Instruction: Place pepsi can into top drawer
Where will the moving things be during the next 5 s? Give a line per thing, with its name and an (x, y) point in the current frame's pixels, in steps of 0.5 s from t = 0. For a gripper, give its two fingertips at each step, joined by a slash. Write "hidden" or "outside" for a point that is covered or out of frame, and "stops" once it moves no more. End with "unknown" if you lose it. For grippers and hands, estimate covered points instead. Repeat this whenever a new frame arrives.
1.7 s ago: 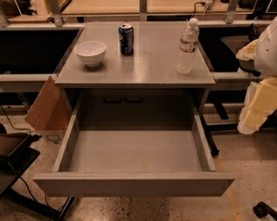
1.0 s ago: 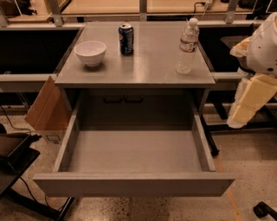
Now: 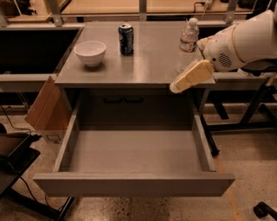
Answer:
robot gripper with yellow fingers: (173, 88)/(198, 44) (164, 80)/(192, 38) (156, 72)/(187, 32) (145, 63)/(177, 25) (131, 55)/(163, 25) (120, 49)/(154, 27) (114, 41)/(153, 25) (110, 40)/(150, 26) (106, 41)/(145, 28) (105, 41)/(141, 30) (109, 39)/(137, 33)

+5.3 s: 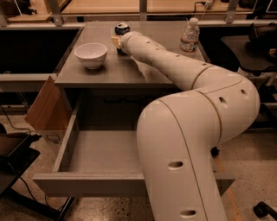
blue pepsi can: (123, 38) (123, 39) (122, 39) (129, 31) (137, 20) (146, 29) (157, 46) (173, 65) (176, 68) stops
robot gripper with yellow fingers: (113, 38)/(131, 34) (113, 39)/(130, 34) (113, 39)/(130, 35) (119, 32)/(138, 27) (125, 20)/(148, 16) (133, 29)/(159, 23) (145, 47)/(170, 38) (161, 69)/(185, 60) (164, 74)/(188, 66) stops

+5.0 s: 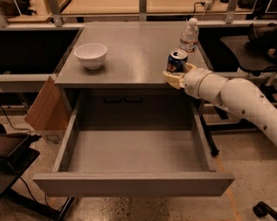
blue pepsi can: (176, 67) (180, 61) (186, 56) (181, 55) (177, 53) (172, 61) (172, 83) (164, 88) (145, 105) (130, 118) (124, 123)
clear plastic water bottle: (188, 47) (189, 44) (192, 41) stops
robot gripper with yellow fingers: (164, 73)/(187, 65) (170, 68)/(192, 59) (174, 63)/(197, 54) (170, 62)/(193, 53) (166, 60)/(190, 52) (161, 69)/(185, 59) (160, 92)/(184, 80) (154, 97)/(177, 85) (135, 114)/(155, 101) (121, 127)/(139, 113) (117, 133)/(134, 118)

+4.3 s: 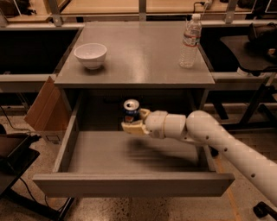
blue pepsi can: (132, 116) (126, 121) (121, 127) (117, 132) (117, 137) (119, 140) stops
robot gripper with yellow fingers: (122, 125)/(141, 111) (118, 131)/(136, 116) (114, 137)/(130, 121) (110, 143)/(126, 125) (108, 150)/(126, 122) (107, 155)/(127, 115) (109, 151)/(129, 110) (125, 136)/(141, 91) (141, 122)/(151, 70) (143, 123)/(152, 71) (153, 114)/(164, 63)

